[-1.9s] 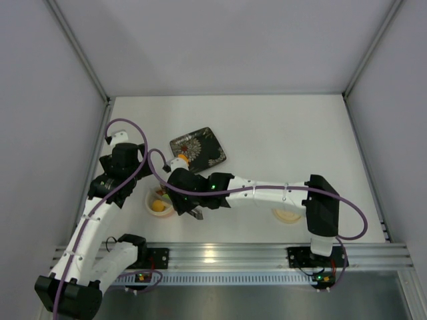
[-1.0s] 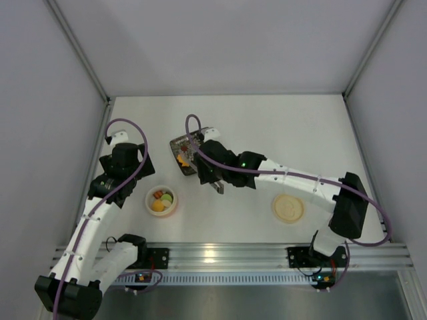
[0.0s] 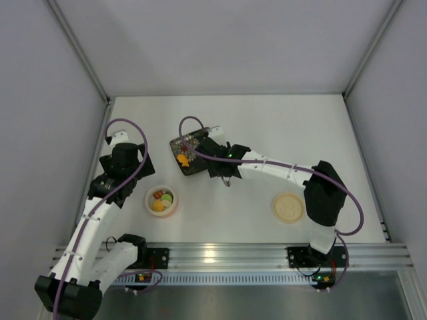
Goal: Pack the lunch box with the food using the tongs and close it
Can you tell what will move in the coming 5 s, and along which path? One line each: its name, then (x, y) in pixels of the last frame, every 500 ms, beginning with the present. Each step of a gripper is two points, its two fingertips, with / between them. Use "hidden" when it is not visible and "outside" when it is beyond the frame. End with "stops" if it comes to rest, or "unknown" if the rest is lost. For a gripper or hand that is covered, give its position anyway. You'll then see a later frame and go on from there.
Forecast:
metal tongs: (216, 165) (216, 166) (216, 167) (216, 168) (214, 167) (211, 165) (185, 193) (176, 201) (173, 205) stops
black round cookie: hidden hidden hidden hidden hidden (199, 151) (169, 180) (159, 189) (155, 193) (154, 193) (154, 198)
robot's right gripper: (216, 169)/(227, 165) (215, 170)/(226, 166) (215, 172)/(225, 168) (214, 173)/(223, 169) (213, 174)/(219, 171) (209, 168)/(216, 166) (183, 200)/(190, 196) (173, 209)/(179, 204) stops

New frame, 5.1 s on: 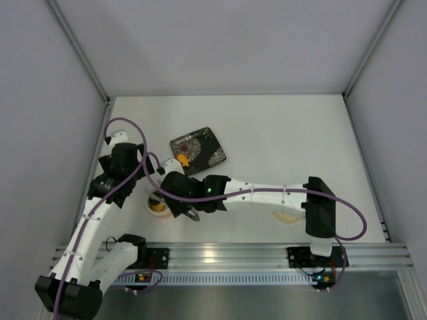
metal tongs: (173, 203) (191, 192) (200, 174) (197, 167) (197, 169) (198, 169) (199, 169) (200, 172) (185, 195) (180, 207) (179, 209)
orange fish-shaped food: (183, 160) (183, 160) (183, 160) (184, 159) (185, 159) (188, 159) (190, 160) (193, 161) (172, 185) (166, 197) (164, 201)
robot's right gripper: (171, 208)/(181, 201) (194, 194)/(204, 189) (201, 176)/(211, 173) (196, 174)/(205, 170) (196, 176)/(204, 173) (198, 174)/(203, 172) (201, 169)/(207, 167) (203, 176)/(209, 174) (187, 201)/(192, 198) (183, 213)/(188, 209) (181, 217)/(187, 212)

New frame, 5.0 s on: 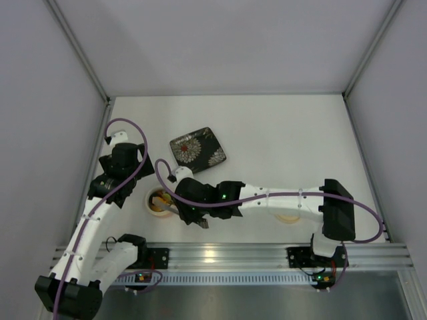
metal tongs: (179, 209) (179, 209) (181, 206) (197, 190) (247, 150) (276, 144) (280, 149) stops
robot's right gripper: (181, 217)/(187, 212) (180, 217)/(188, 211) (181, 215)/(189, 208) (196, 195)/(205, 190) (246, 153)/(256, 154) (277, 147)/(287, 150) (275, 148)/(290, 154) (278, 149)/(294, 156) (270, 182)/(281, 185) (269, 195)/(277, 196) (267, 201)/(274, 202)

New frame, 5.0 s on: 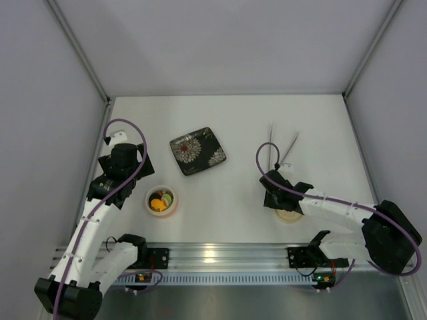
round cream lid: (288, 207) (276, 199) (250, 166) (236, 156) (238, 147) stops
robot's left gripper: (121, 173)/(146, 164) (121, 173)/(146, 164) (152, 165)/(172, 158) (190, 147)/(196, 142) (225, 154)/(234, 153) (222, 154)/(232, 157) (220, 152)/(227, 158) (224, 151)/(233, 158) (227, 150)/(235, 156) (229, 150)/(237, 155) (230, 150)/(237, 154)
robot's right gripper: (267, 201)/(274, 202) (264, 198)/(264, 198) (240, 162)/(240, 162) (239, 157)/(239, 157) (243, 149)/(243, 148) (241, 143)/(241, 143) stops

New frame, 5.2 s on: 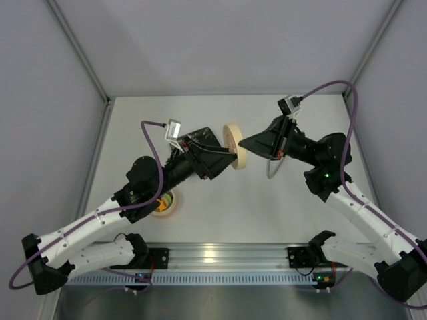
round cream lid: (235, 146) (234, 147) (233, 148) (222, 150) (195, 161) (165, 186) (164, 192) (162, 194) (161, 195) (160, 197) (159, 198)
robot's left gripper: (230, 150)/(236, 154) (230, 150)/(236, 155) (227, 151)/(234, 155) (220, 152)/(227, 156) (180, 164)/(195, 163) (155, 192)/(170, 189) (155, 196)/(170, 193) (156, 197)/(170, 193) (155, 199)/(168, 193) (155, 201)/(169, 194) (153, 201)/(165, 193)
robot's right gripper: (240, 142)/(239, 142) (240, 142)/(239, 142) (243, 142)/(242, 142) (259, 139)/(263, 140) (267, 150)/(275, 151) (261, 162)/(269, 163) (258, 166)/(266, 166) (258, 166)/(265, 167) (257, 167)/(264, 168) (256, 169)/(263, 170) (254, 171)/(261, 172)

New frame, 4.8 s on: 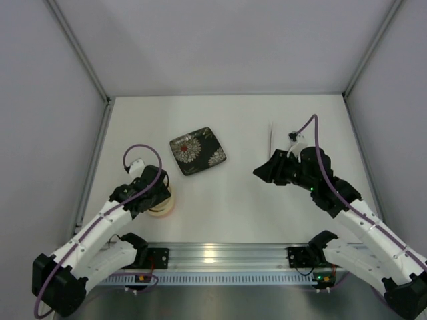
round cream lid: (159, 198) (159, 199) (158, 201) (158, 201) (159, 201) (159, 200) (159, 199) (159, 192) (161, 184) (164, 176) (166, 171)
round pink lunch box: (160, 201) (160, 202) (160, 202) (159, 202) (159, 202) (159, 201) (159, 201) (160, 193) (162, 186) (165, 178) (167, 172)
robot's left gripper: (153, 200)/(166, 193) (151, 197)/(164, 189) (150, 204)/(163, 196) (151, 207)/(163, 199) (150, 203)/(163, 195) (151, 201)/(164, 194) (152, 202)/(164, 194) (153, 196)/(165, 188) (154, 188)/(166, 181) (156, 180)/(169, 173) (159, 172)/(171, 166)
robot's right gripper: (254, 171)/(261, 171) (252, 170)/(258, 171) (249, 173)/(256, 173) (249, 175)/(255, 175) (249, 176)/(255, 176) (249, 177)/(255, 177) (249, 177)/(255, 177) (248, 178)/(255, 178) (248, 179)/(254, 178) stops

